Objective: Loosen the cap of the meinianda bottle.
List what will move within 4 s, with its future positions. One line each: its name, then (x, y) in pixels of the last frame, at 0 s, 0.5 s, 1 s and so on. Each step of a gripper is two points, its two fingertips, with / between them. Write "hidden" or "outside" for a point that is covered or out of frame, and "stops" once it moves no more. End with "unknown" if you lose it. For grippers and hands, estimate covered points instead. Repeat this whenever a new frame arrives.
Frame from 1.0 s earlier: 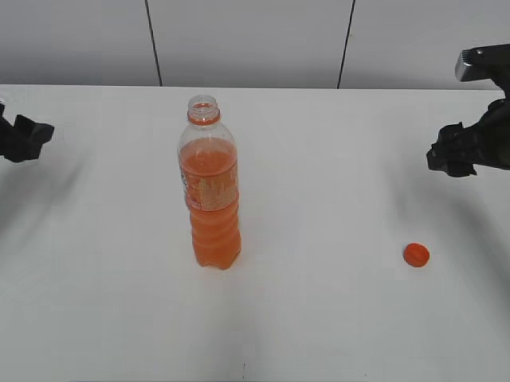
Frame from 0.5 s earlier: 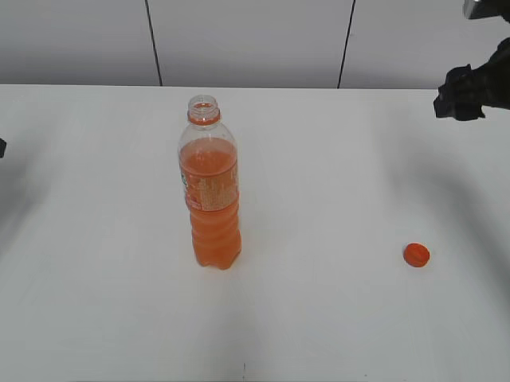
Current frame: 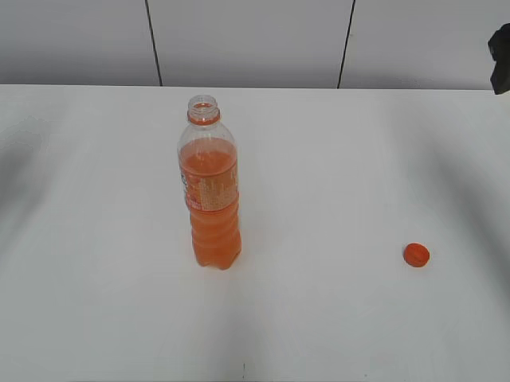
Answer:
robot's right gripper: (503, 92)/outside (505, 121)/outside outside outside outside outside stops

